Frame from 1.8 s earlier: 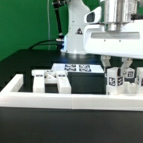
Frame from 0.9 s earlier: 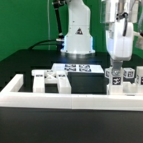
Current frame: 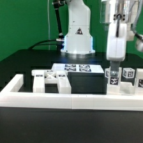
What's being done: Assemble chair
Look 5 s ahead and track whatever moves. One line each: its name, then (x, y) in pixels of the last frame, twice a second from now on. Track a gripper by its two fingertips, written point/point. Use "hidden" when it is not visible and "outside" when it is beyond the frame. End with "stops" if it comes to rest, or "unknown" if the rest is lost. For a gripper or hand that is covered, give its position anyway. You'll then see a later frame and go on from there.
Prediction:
gripper: (115, 69)/(116, 74) (113, 58)/(122, 61) (113, 59)/(121, 62) (110, 57)/(125, 60) (107, 58)/(127, 61) (99, 58)/(125, 60) (104, 61)/(130, 63) (100, 63)/(126, 65) (97, 72)/(122, 75) (97, 80)/(122, 83) (99, 80)/(124, 83)

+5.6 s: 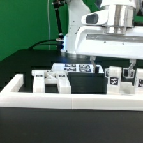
white chair leg: (114, 81) (114, 81) (115, 81) (115, 81) (114, 80) (111, 75) (106, 69) (97, 68) (90, 75) (86, 77) (85, 82)
white chair leg: (141, 83) (141, 83) (141, 83) (141, 82) (140, 82) (138, 76) (134, 70) (124, 70) (115, 78) (109, 80) (107, 85)
white chair seat: (126, 92) (126, 92) (126, 92) (126, 92) (125, 91) (123, 86) (119, 79) (111, 73) (103, 74) (100, 74) (100, 74)
gripper: (99, 73)/(124, 75) (100, 78)/(124, 81) (101, 86)/(124, 89) (105, 87)/(118, 89) (105, 87)/(117, 88) (102, 73)/(114, 74) (100, 73)/(112, 74) (93, 62)/(104, 64) (89, 64)/(100, 66) (84, 63)/(95, 66) (78, 65)/(96, 70)

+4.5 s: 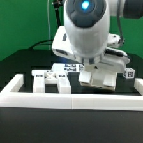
white chair leg: (86, 77) (85, 82) (84, 85) stops
white chair leg: (109, 80) (107, 85) (106, 89) stops
gripper: (84, 63)/(95, 66) (78, 65)/(96, 70) (71, 67)/(92, 72) (65, 69)/(86, 74) (62, 71)/(84, 75) (58, 73)/(81, 77) (55, 75)/(79, 79) (49, 74)/(73, 76) (43, 72)/(67, 73) (42, 72)/(66, 72) (43, 72)/(67, 72)

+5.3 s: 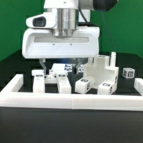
white chair leg: (84, 85) (84, 85) (84, 85) (84, 85) (84, 85) (85, 86) (88, 86) stops
white chair leg: (106, 89) (106, 89) (106, 89) (106, 89) (106, 89) (108, 89) (112, 88) stops
white chair backrest: (51, 81) (51, 81) (51, 81) (51, 81) (52, 81) (54, 82) stops
gripper: (48, 74)/(72, 73) (48, 80)/(71, 80) (48, 82)/(71, 81) (47, 82)/(70, 82) (48, 82)/(71, 82) (51, 82)/(73, 82) (54, 82)/(77, 82) (54, 83)/(77, 83) (52, 82)/(75, 82) (50, 77)/(72, 75) (51, 79)/(73, 76)

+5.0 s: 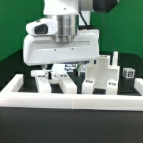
white chair leg: (88, 86) (89, 86) (89, 86) (90, 86) (90, 86) (90, 86) (90, 86) (90, 86) (90, 86) (90, 86) (91, 86)
white chair seat: (103, 73) (103, 73) (104, 73) (104, 73) (104, 73) (104, 73) (104, 73) (104, 73) (104, 73) (105, 73) (107, 73)
white chair backrest: (54, 82) (53, 82) (53, 82) (51, 82) (49, 82) (49, 78) (53, 69) (56, 61) (61, 51) (69, 48) (83, 44)
gripper: (51, 79)/(73, 76) (54, 82)/(75, 80) (54, 88)/(76, 85) (56, 88)/(70, 87) (58, 88)/(68, 87) (58, 83)/(68, 82) (59, 65)/(70, 65) (60, 65)/(71, 66) (64, 55)/(74, 55) (70, 54)/(80, 54) (90, 44)/(101, 43)

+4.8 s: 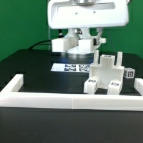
white chair backrest: (78, 44) (89, 45) (101, 46) (109, 46) (109, 46) (108, 46) (108, 46) (111, 46) stops
gripper: (82, 46)/(93, 45) (100, 46)/(111, 45) (103, 48)/(114, 48) (115, 49)/(126, 49) (114, 49)/(125, 49) (115, 48)/(126, 48) (113, 49)/(124, 49) (118, 49)/(129, 49) stops

